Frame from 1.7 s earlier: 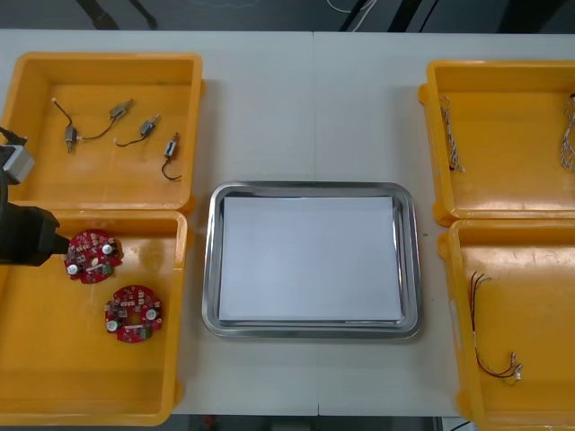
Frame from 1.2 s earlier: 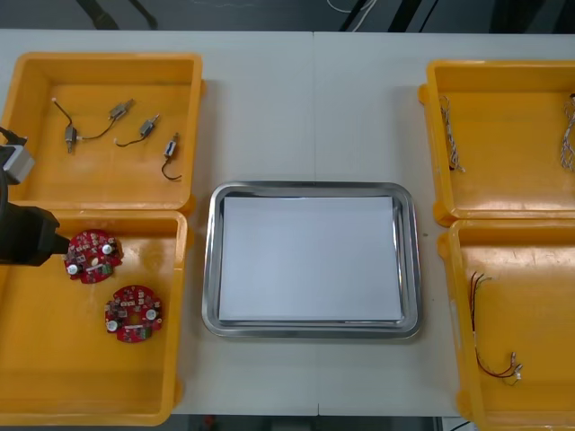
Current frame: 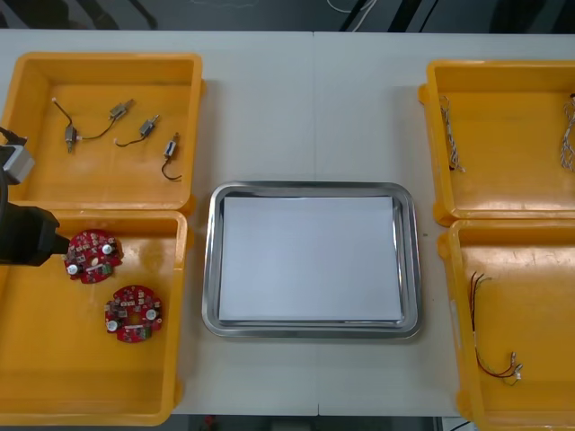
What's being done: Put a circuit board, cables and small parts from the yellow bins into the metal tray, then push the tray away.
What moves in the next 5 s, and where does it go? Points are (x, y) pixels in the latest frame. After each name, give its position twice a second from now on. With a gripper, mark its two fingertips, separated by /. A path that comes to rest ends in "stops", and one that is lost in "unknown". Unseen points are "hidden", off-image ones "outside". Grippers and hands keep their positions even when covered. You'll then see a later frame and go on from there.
left gripper: (69, 240)/(66, 253) (69, 240)/(66, 253) (69, 240)/(66, 253) (69, 240)/(66, 253) (69, 240)/(66, 253) (69, 240)/(66, 253) (71, 246)/(69, 259) (82, 263)/(76, 273) (99, 283)/(88, 287) (114, 300)/(99, 301) (123, 310)/(107, 310)

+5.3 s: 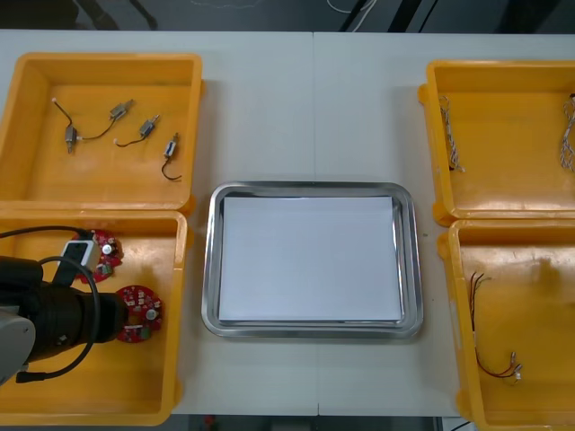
round red circuit board: (133, 313) (133, 313) (130, 311) (129, 311) (113, 314) (93, 314) (86, 314) (84, 314) stops
red, black and yellow wire harness: hidden hidden hidden hidden hidden hidden hidden (554, 312) (545, 317) stops
left gripper: (126, 313)/(109, 312) (128, 319)/(111, 317) (124, 316)/(113, 315) (122, 315)/(113, 314) (106, 316)/(97, 315) (87, 316)/(78, 315) (81, 317)/(72, 316) (80, 319)/(65, 317) (68, 320)/(43, 316) (80, 320)/(53, 316) (92, 322)/(63, 318)
right gripper: outside (570, 310)/(573, 311) (572, 308)/(573, 310) outside outside outside outside (543, 322)/(552, 322) (535, 330)/(545, 329) stops

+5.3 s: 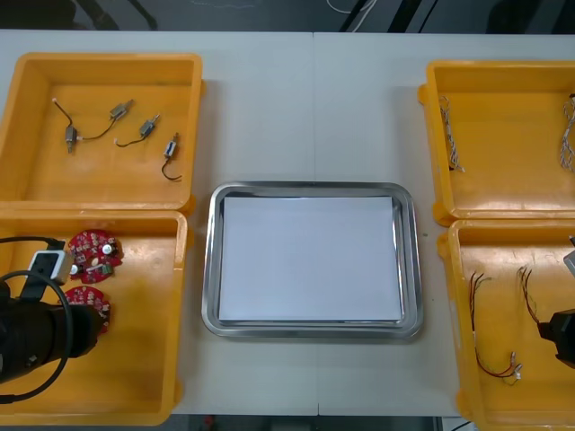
round red circuit board: (82, 315) (82, 315) (82, 315) (82, 315) (83, 315) (84, 314) (70, 324) (65, 304) (69, 279) (142, 265) (182, 262)
red, black and yellow wire harness: (542, 317) (547, 314) (553, 312) (553, 312) (539, 316) (528, 319) stops
left gripper: (100, 323)/(69, 320) (107, 327)/(75, 322) (109, 329)/(77, 323) (108, 330)/(77, 324) (107, 329)/(77, 324) (106, 329)/(76, 323) (93, 336)/(64, 330) (88, 318)/(58, 312) (93, 296)/(62, 289) (166, 280)/(134, 272) (210, 276)/(177, 268)
right gripper: (540, 330)/(549, 330) (544, 330)/(552, 328) (557, 327)/(564, 325) (557, 327)/(564, 325) (553, 327)/(563, 327) (550, 327)/(562, 329) (550, 325)/(562, 327) (548, 312)/(561, 313) (547, 302)/(561, 303) (541, 306)/(555, 307) (533, 316)/(548, 317)

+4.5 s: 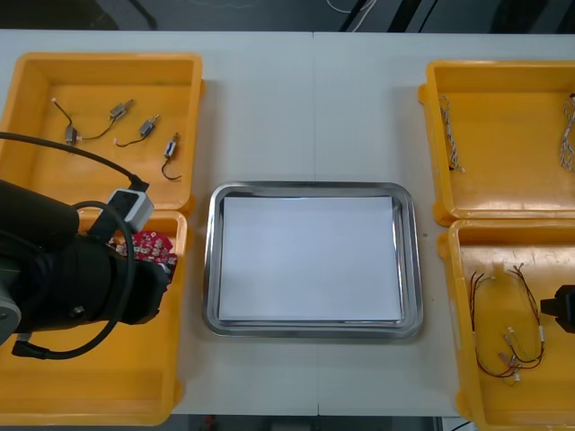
round red circuit board: (142, 265) (182, 262) hidden hidden hidden (252, 293) stops
red, black and yellow wire harness: (528, 319) (528, 319) (528, 319) (528, 317) (529, 313) (555, 306) (570, 274) (563, 255) (541, 263) (492, 274) (426, 284)
left gripper: (166, 280)/(134, 272) (210, 276)/(177, 268) (238, 281)/(207, 274) (259, 288)/(229, 282) (270, 297)/(240, 291) (276, 303)/(246, 296) (280, 301)/(242, 295) (279, 291)/(236, 285) (268, 268)/(227, 264) (234, 231)/(195, 228) (172, 193)/(148, 191)
right gripper: (541, 306)/(555, 307) (533, 316)/(548, 317) (525, 325)/(545, 324) (524, 327)/(543, 325) (532, 319)/(543, 317) outside outside outside (548, 253)/(553, 249) (504, 260)/(509, 253) (441, 276)/(444, 268)

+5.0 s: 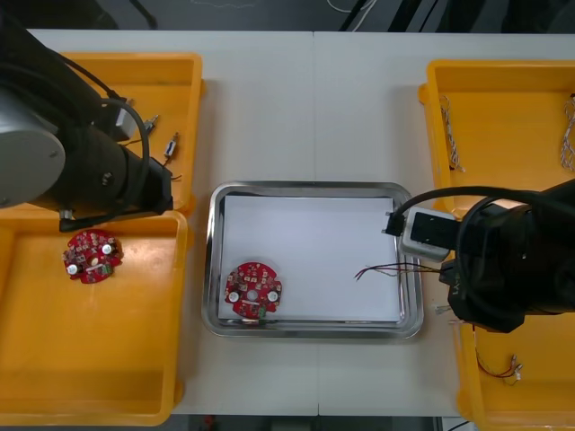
red, black and yellow wire harness: (426, 284) (385, 295) (353, 299) (340, 299) stops
left gripper: (172, 193)/(148, 191) (131, 177)/(117, 178) (119, 166)/(109, 170) (126, 156)/(116, 159) (138, 148)/(128, 149) (155, 146)/(145, 145) (164, 139)/(154, 138) (171, 145)/(158, 142) (177, 151)/(162, 146) stops
right gripper: (441, 276)/(444, 268) (398, 286)/(400, 279) (363, 290)/(364, 283) (349, 289)/(351, 283) (349, 290)/(350, 284) (350, 293)/(350, 284) (350, 292)/(350, 276) (372, 257)/(374, 242) (394, 222)/(398, 208) (438, 148)/(443, 138) outside

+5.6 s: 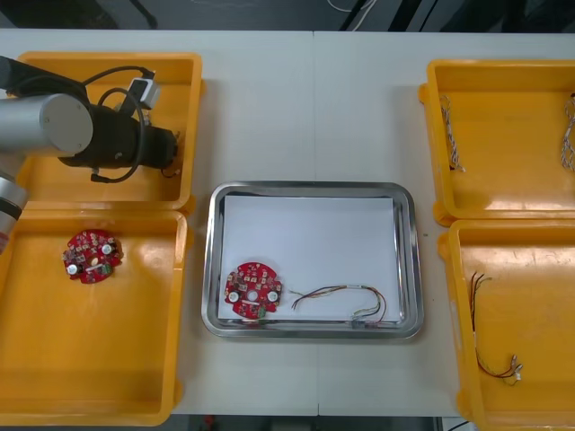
small metal solenoid with black lead: (171, 151) (152, 147) (132, 143) (148, 150) (173, 160) (224, 206) (253, 224) (253, 229) stops
left gripper: (176, 149)/(166, 145) (158, 145)/(148, 141) (140, 141)/(130, 136) (157, 147)/(147, 143) (181, 156)/(172, 152) (231, 201)/(221, 198) (261, 220)/(251, 216) (261, 223)/(248, 218) (262, 226)/(246, 220) (260, 216)/(242, 210) (258, 207)/(240, 202)
right gripper: outside outside outside outside (562, 135)/(573, 134) (559, 145)/(573, 145) (553, 139)/(572, 141) (551, 147)/(571, 149) (549, 155)/(571, 156) (553, 157)/(567, 159) (556, 158)/(565, 159)

